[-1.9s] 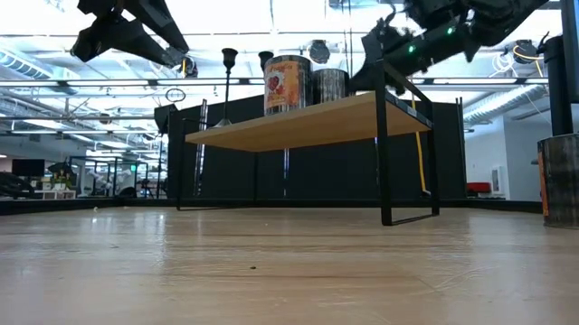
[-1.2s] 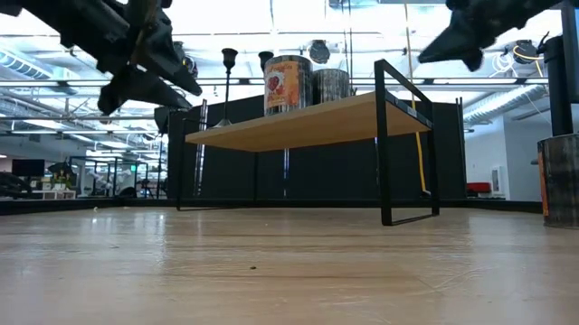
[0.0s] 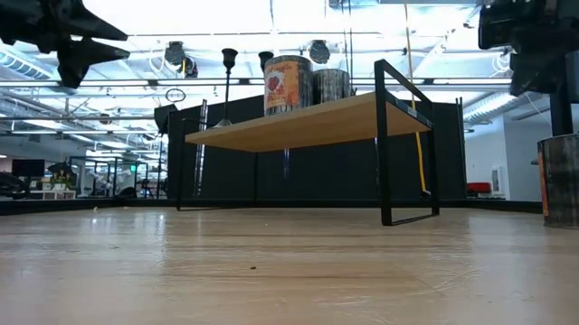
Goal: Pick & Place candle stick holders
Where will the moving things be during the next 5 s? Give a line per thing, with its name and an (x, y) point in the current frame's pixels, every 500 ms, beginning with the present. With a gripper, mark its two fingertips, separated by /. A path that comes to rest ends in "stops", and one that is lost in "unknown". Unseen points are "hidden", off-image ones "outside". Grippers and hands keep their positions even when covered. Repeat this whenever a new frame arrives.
metal can with orange label: (575, 181) (575, 181) (575, 181) (575, 181) (575, 181) (575, 179) (567, 154) (542, 99) (498, 25) (414, 10) (366, 41)
robot's right gripper: (509, 92)/(509, 92) outside outside outside (577, 161)/outside outside outside (560, 88)/(560, 88) (509, 12)/(509, 12) outside (373, 44)/(373, 44)

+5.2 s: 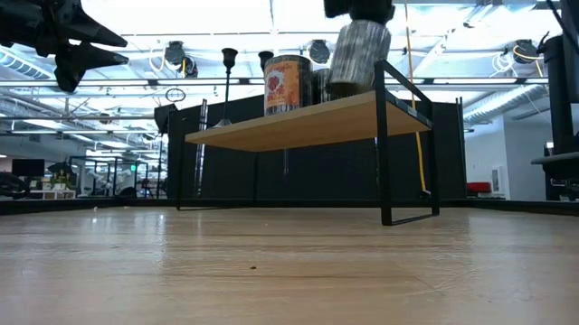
metal can with orange label: (358, 59) (352, 69) (346, 77) stops
robot's left gripper: (130, 61)/(128, 45) (130, 61)/(128, 46) (130, 61)/(128, 46) (130, 61)/(128, 46) (130, 61)/(128, 45) (130, 60)/(128, 44) (128, 36)/(115, 19) (128, 57)/(115, 42) (123, 60)/(107, 46) stops
robot's right gripper: (364, 61)/(364, 61) (351, 75)/(351, 75) (347, 73)/(347, 74) (345, 55)/(345, 55) outside outside (431, 16)/(431, 17) (436, 39)/(436, 40) (444, 31)/(444, 32) (454, 46)/(454, 47) (461, 71)/(460, 72)

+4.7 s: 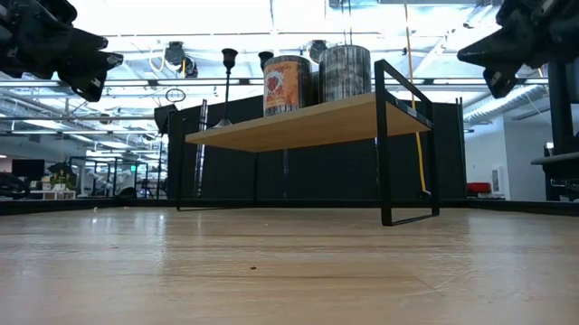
robot's right gripper: (458, 55)/(458, 56) (457, 81)/(457, 82) (447, 93)/(447, 94) (449, 102)/(449, 103) (449, 102)/(448, 103) (448, 98)/(448, 98) (446, 82)/(446, 83) stops

